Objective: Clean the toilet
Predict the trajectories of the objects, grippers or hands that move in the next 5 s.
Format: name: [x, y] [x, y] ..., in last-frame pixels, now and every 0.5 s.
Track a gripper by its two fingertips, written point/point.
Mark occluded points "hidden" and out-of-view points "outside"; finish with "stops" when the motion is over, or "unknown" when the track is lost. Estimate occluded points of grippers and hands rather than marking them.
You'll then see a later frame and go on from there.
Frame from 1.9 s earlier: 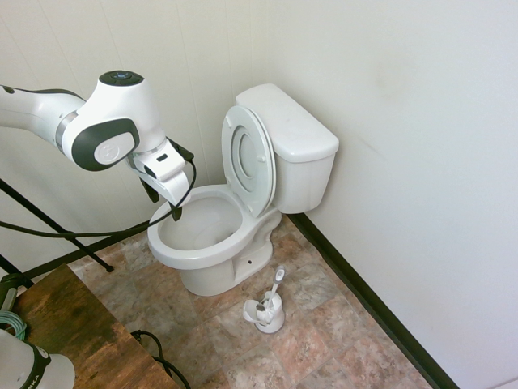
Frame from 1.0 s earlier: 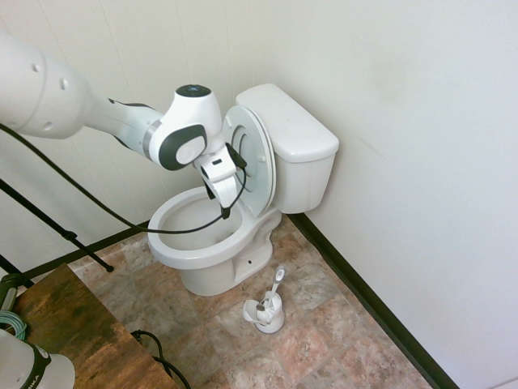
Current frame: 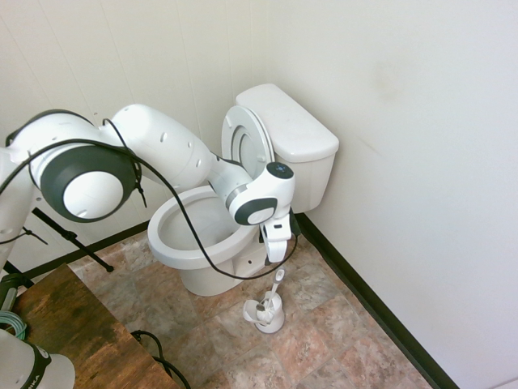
white toilet brush: [271, 295] [271, 295] [271, 295] [271, 295] [271, 295] [271, 295] [270, 295] [263, 289] [257, 274] [248, 240] [217, 200]
robot gripper: [268, 264]/[261, 241] [272, 281]/[267, 258] [274, 282]/[270, 261] [276, 283]/[273, 262] [275, 283]/[273, 265] [275, 281]/[274, 269] [275, 276]/[274, 271] [261, 274]/[259, 268] [251, 257]/[248, 252] [235, 218]/[231, 214] [197, 173]/[193, 170]

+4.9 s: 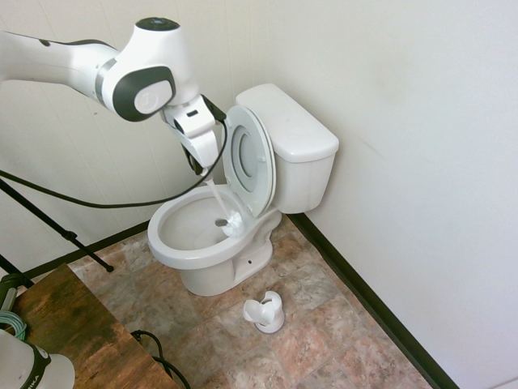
white toilet brush: [219, 200] [199, 195] [202, 198] [208, 201] [201, 206] [198, 216] [209, 224] [217, 210] [202, 203] [187, 196] [201, 183]
robot gripper: [200, 173]/[196, 170] [182, 171]/[178, 167] [187, 175]/[183, 172] [193, 179]/[189, 177] [184, 185]/[180, 182] [179, 199]/[175, 196] [189, 211]/[185, 208] [200, 193]/[196, 191] [184, 184]/[180, 182] [168, 175]/[163, 172] [176, 160]/[171, 157]

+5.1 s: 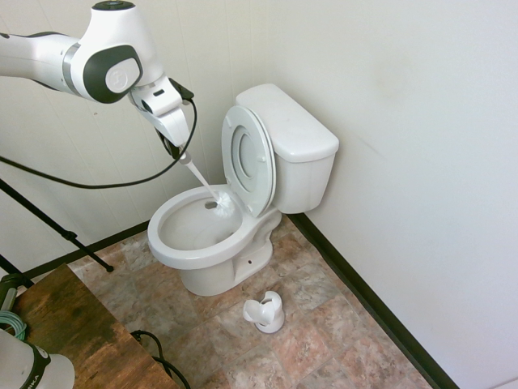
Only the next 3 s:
white toilet brush: [204, 182] [233, 231] [243, 257] [252, 281] [258, 288] [262, 291] [266, 294]
robot gripper: [177, 158]/[172, 155] [214, 207]/[210, 203] [231, 235]/[227, 230] [247, 261]/[244, 256] [255, 269]/[252, 264] [261, 273]/[258, 268] [266, 277]/[264, 272]

